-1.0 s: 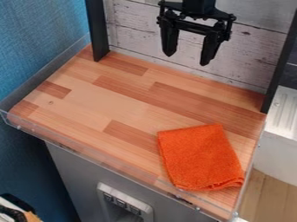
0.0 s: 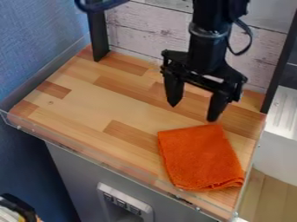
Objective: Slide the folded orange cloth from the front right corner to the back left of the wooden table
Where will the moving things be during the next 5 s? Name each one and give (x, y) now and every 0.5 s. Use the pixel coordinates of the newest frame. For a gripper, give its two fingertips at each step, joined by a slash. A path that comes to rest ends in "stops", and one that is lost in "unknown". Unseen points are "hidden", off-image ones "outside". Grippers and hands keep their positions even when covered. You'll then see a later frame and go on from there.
folded orange cloth: (199, 158) (199, 158) (199, 158) (199, 158) (199, 158) (188, 145) (155, 113) (134, 91) (126, 84) (119, 88) (115, 90)
black robot gripper: (174, 107)/(211, 121) (182, 121)/(217, 135) (202, 143)/(212, 146) (202, 162)/(209, 164) (199, 171)/(206, 174) (186, 158)/(193, 160) (153, 122)/(159, 124) (133, 99)/(138, 100) (129, 93)/(139, 96) (131, 100)/(155, 108) (132, 104)/(164, 114)

